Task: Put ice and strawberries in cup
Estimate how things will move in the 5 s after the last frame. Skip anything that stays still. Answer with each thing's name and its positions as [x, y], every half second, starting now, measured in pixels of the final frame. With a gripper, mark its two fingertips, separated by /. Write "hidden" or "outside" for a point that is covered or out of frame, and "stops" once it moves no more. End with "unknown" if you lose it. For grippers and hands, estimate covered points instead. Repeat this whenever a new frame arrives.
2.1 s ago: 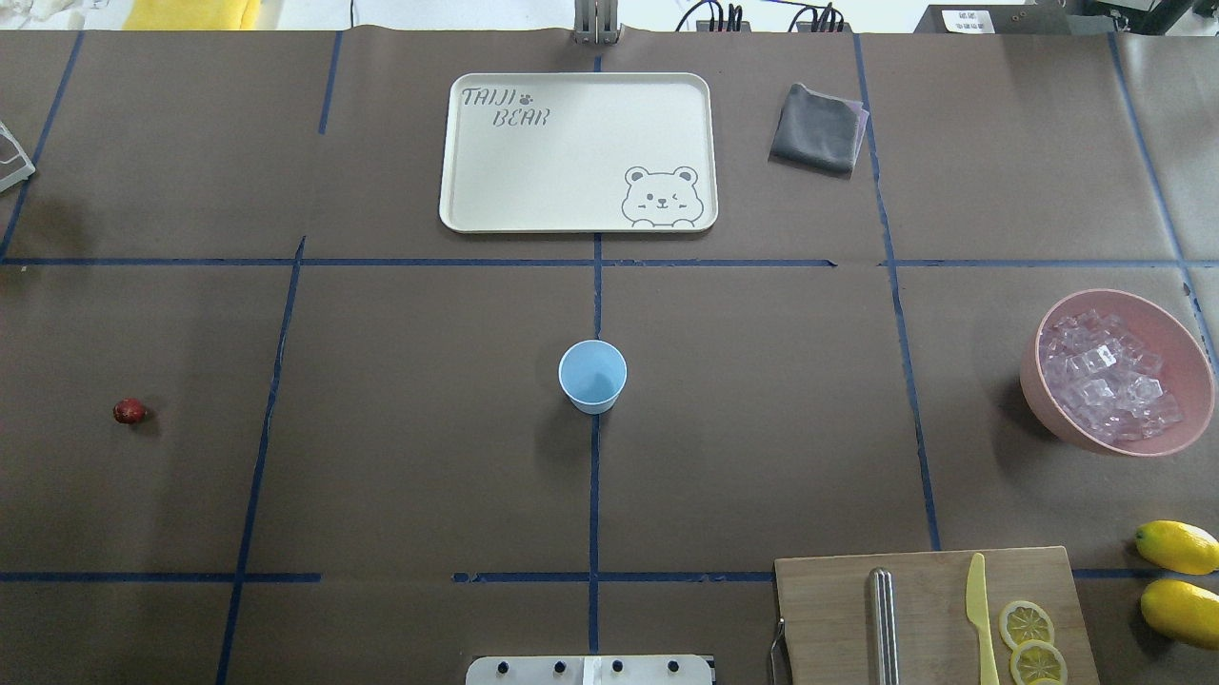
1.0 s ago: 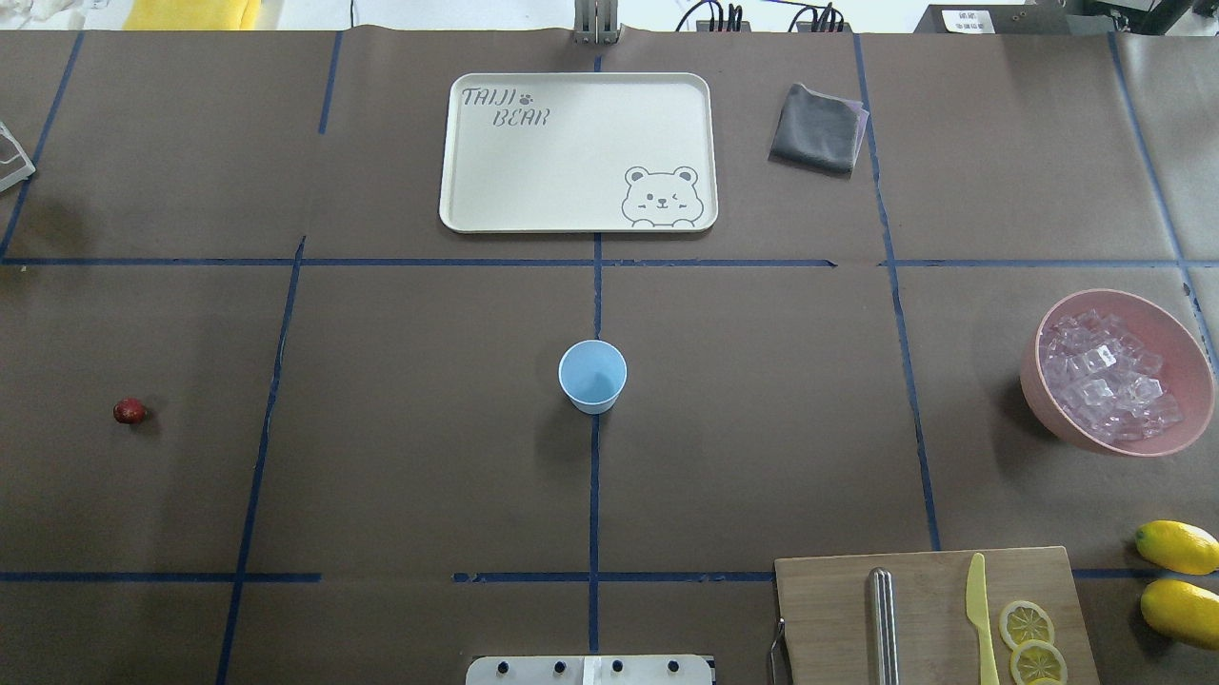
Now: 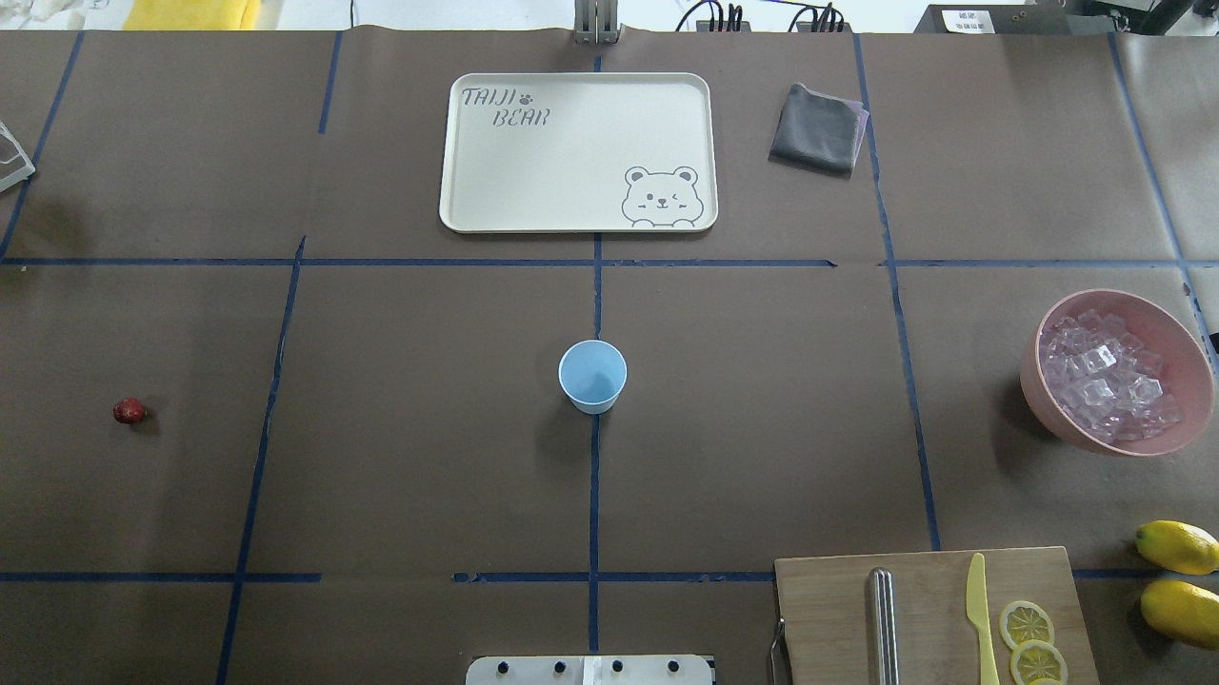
clear ice cube: [1145, 390] [1145, 390] [1145, 390] [1145, 390] [1145, 390] [1145, 392] [1135, 372] [1115, 323] [1094, 274] [969, 281] [687, 335]
robot's right gripper: [1217, 344]/outside [1152, 359]/[1216, 346] [1139, 378]/[1200, 363] [1128, 394]/[1187, 377] [1128, 398]/[1182, 384] [1135, 398]/[1171, 388] [1147, 394]/[1163, 389] [1177, 349]/[1194, 346] [1102, 283]/[1121, 280] [896, 303]/[915, 300] [678, 334]/[698, 333]

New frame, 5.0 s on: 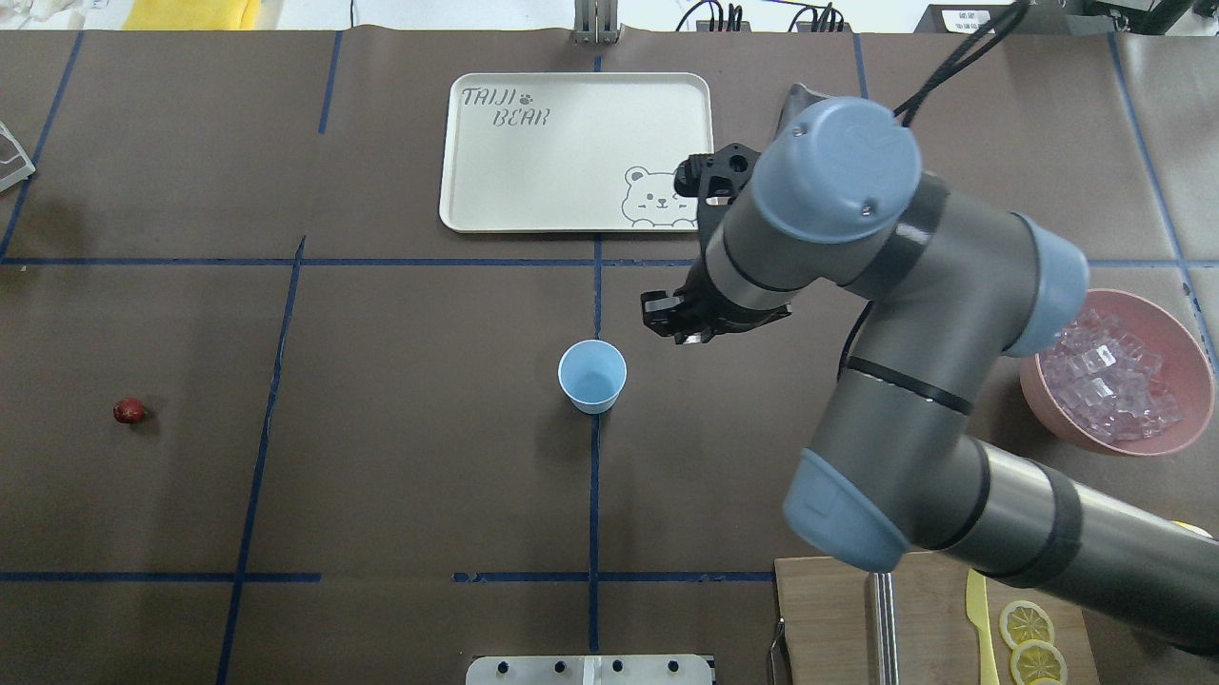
clear ice cube: [689, 335] [602, 344] hidden hidden [598, 386] stops
robot's right gripper: [681, 334]/[701, 333] [592, 342]/[612, 342] [586, 355]/[606, 354] [563, 355]/[628, 352] [557, 348]/[639, 344] [684, 287]/[765, 280] [918, 256]/[992, 234] [1113, 295]/[1177, 260] [1108, 307]/[1172, 279] [1073, 332]/[1137, 310] [1070, 355]/[1130, 334]

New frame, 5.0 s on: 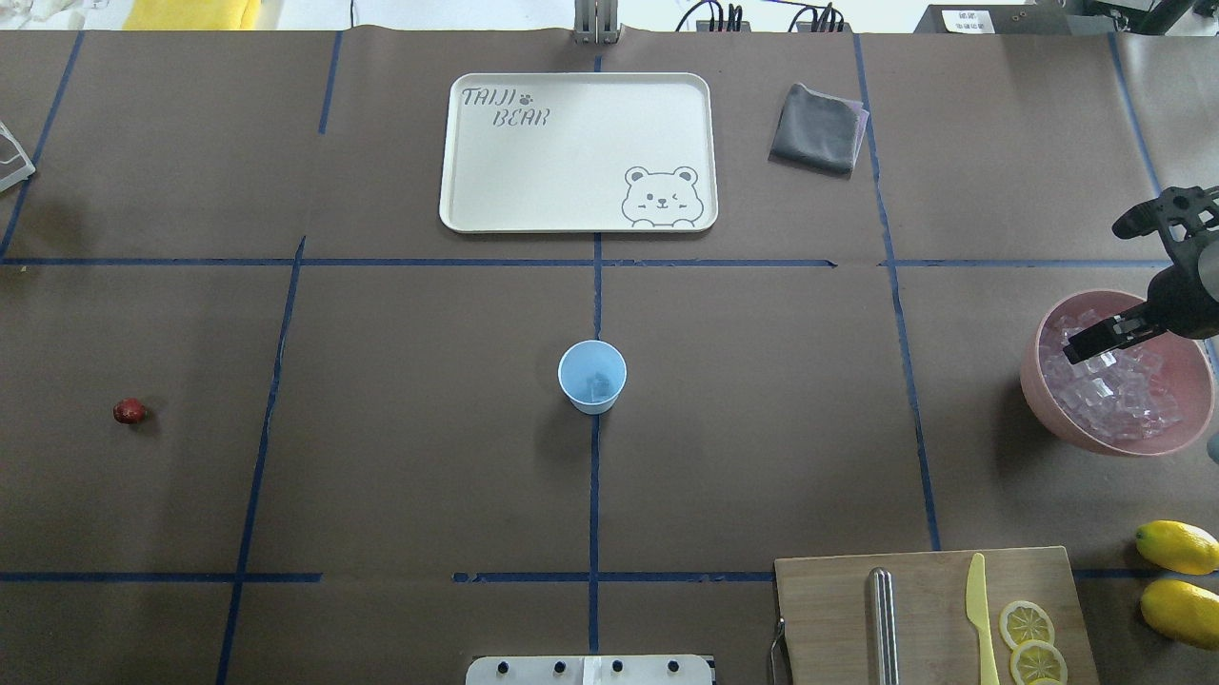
clear ice cube: [1097, 360] [1095, 360] [1093, 361] [1087, 339] [1078, 294] [1032, 263] [811, 309] [672, 341] hidden hidden hidden
robot's right gripper: [1070, 354]/[1130, 334] [1069, 365]/[1125, 345] [1080, 365]/[1110, 354] [1095, 364]/[1114, 357] [1126, 312]/[1146, 306] [1020, 266]/[1042, 263] [794, 310]/[817, 310] [619, 343]/[644, 344] [579, 366]/[602, 367] [578, 369]/[599, 369] [557, 361]/[622, 361]

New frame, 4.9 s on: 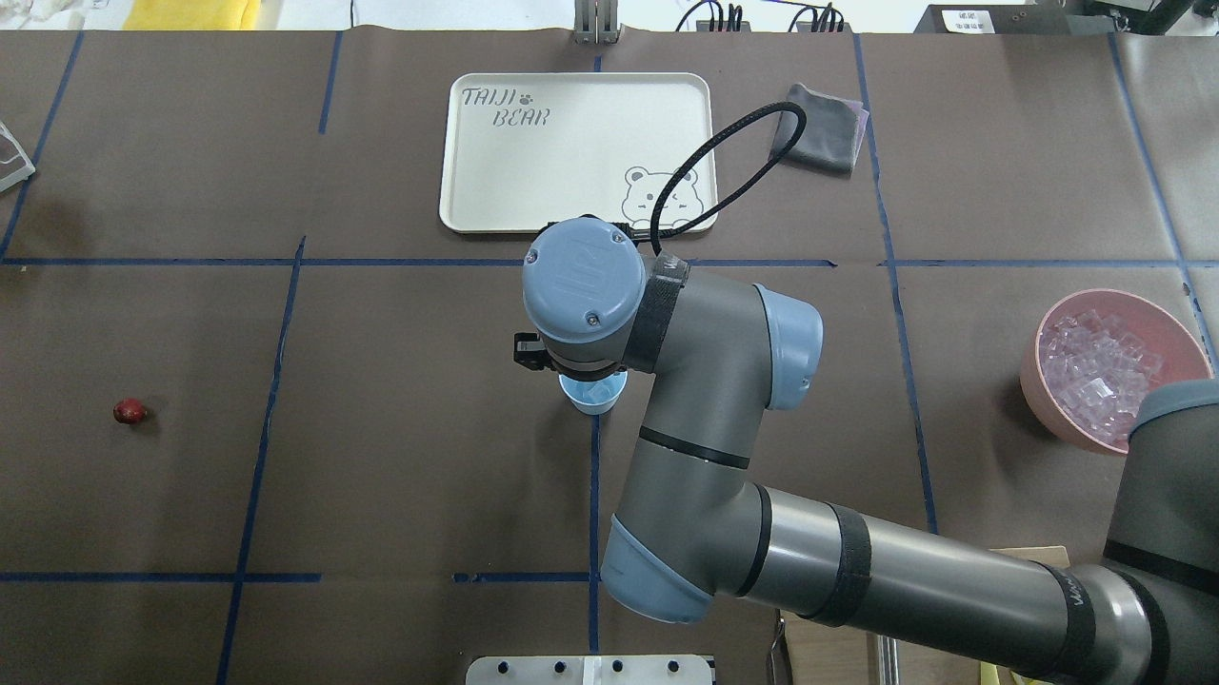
robot's right gripper: [566, 363]/[614, 363] [549, 356]/[628, 356] [626, 326]/[708, 321] [825, 311]/[904, 290] [1035, 296]/[1108, 265] [1119, 323]/[1188, 292] [1112, 337]/[1180, 312] [1078, 364]/[1144, 342] [1074, 384]/[1134, 364] [1074, 397]/[1131, 378] [1073, 403]/[1124, 386]

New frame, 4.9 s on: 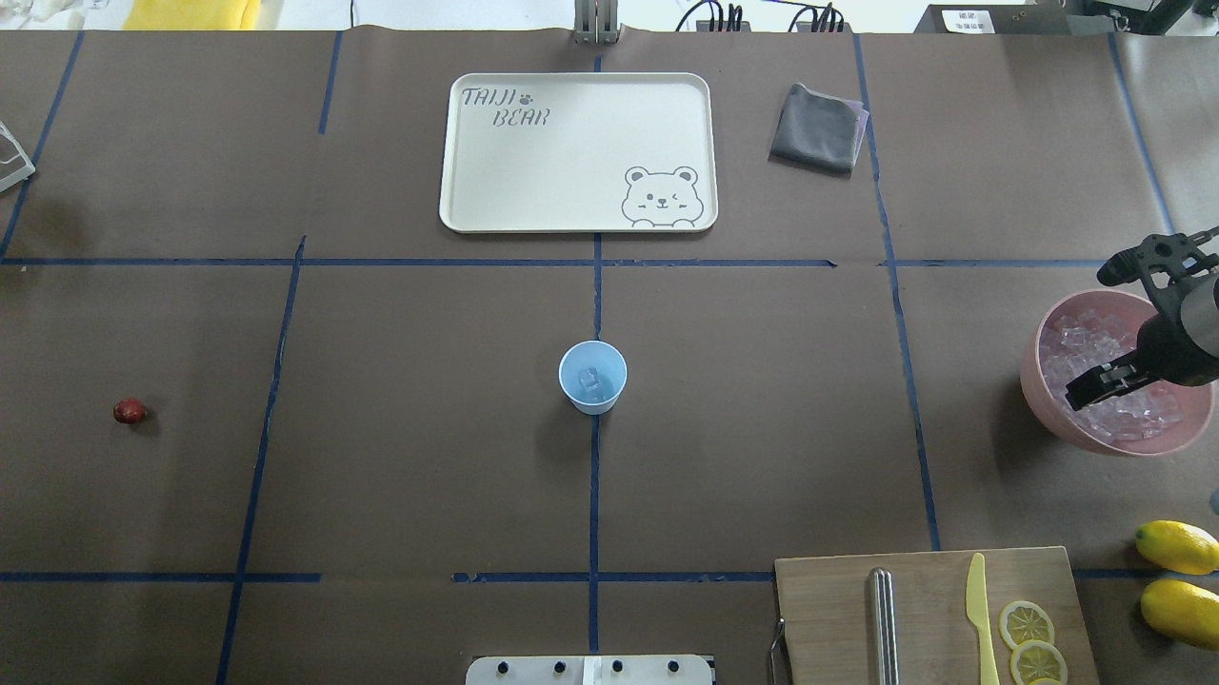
clear ice cube: [1095, 392] [1092, 394] [1090, 396] [1109, 372] [1104, 326] [1028, 284] [829, 301] hidden hidden hidden hidden
robot's right gripper: [1073, 401]/[1126, 384] [1072, 407]/[1121, 390] [1082, 404]/[1102, 397] [1106, 384]/[1122, 379] [1119, 322]/[1137, 318] [979, 288]/[996, 287] [786, 309]/[805, 309] [625, 350]/[645, 351] [605, 367]/[624, 367] [595, 366]/[614, 366] [570, 359]/[622, 358]

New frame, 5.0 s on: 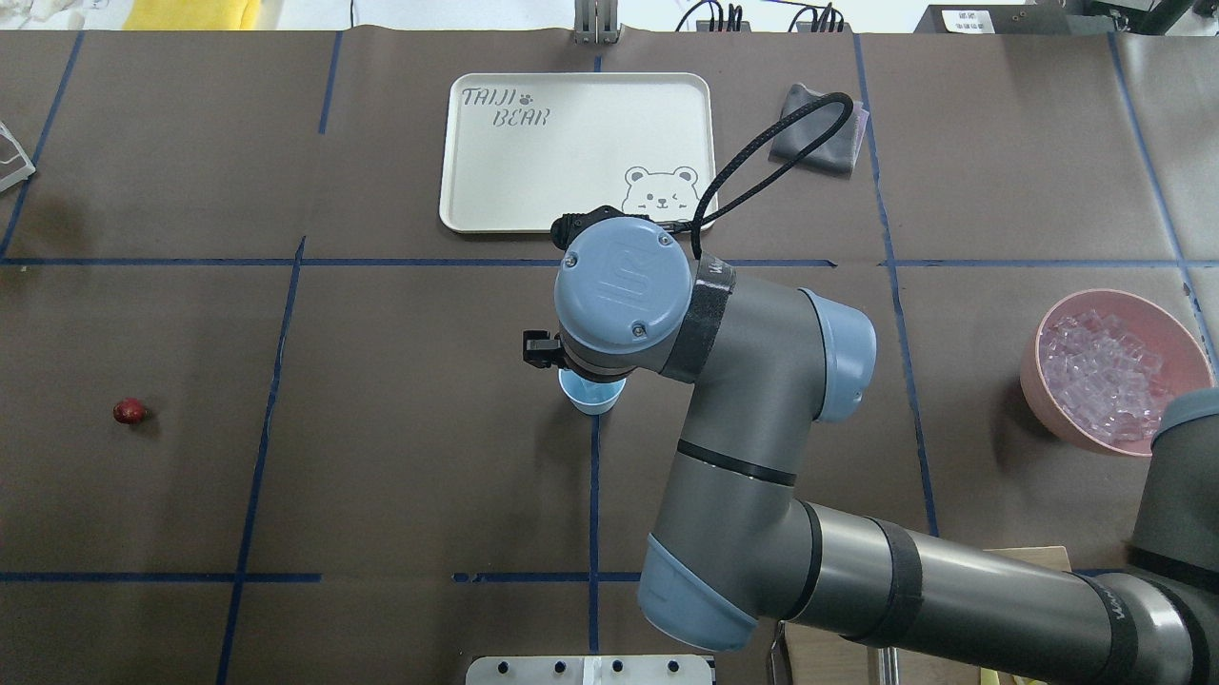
robot's left gripper: outside outside outside outside outside outside outside outside outside/[54, 319] [34, 361]/[112, 371] [86, 390]/[156, 399]
robot's right gripper: [571, 359]/[622, 359] [555, 356]/[637, 355] [580, 342]/[662, 342] [621, 302]/[704, 299] [769, 227]/[850, 213] [1023, 183]/[1095, 155] outside outside stops

